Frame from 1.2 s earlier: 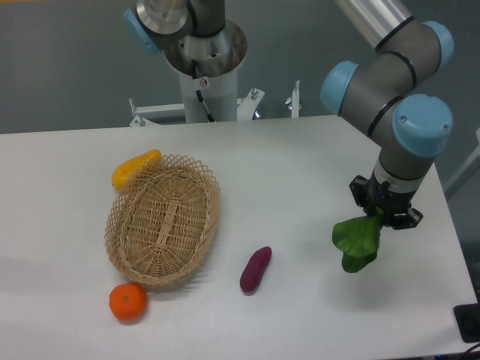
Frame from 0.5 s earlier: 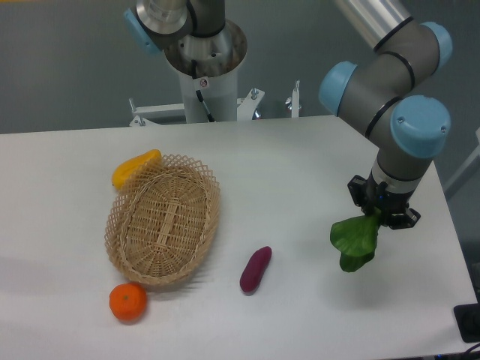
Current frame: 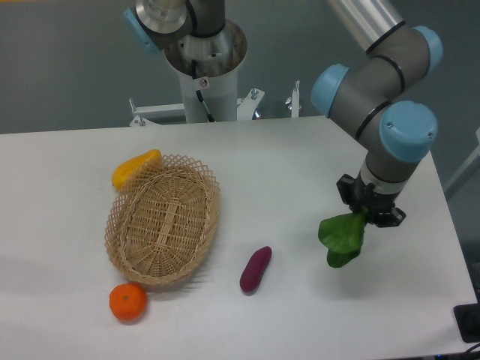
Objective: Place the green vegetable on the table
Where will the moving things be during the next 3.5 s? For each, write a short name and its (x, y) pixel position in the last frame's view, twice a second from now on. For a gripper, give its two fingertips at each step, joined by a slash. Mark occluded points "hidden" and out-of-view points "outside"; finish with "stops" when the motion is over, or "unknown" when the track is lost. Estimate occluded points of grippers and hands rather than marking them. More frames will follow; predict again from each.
green bok choy: (347, 232) (317, 210) (288, 195) (274, 200) (274, 214) stops
gripper: (360, 219)/(360, 219) (332, 194)/(332, 194) (300, 188)/(297, 184) (294, 201)/(277, 176) (311, 210)/(288, 180) (364, 230)/(334, 199) (402, 238)/(365, 210) (429, 249)/(389, 222)

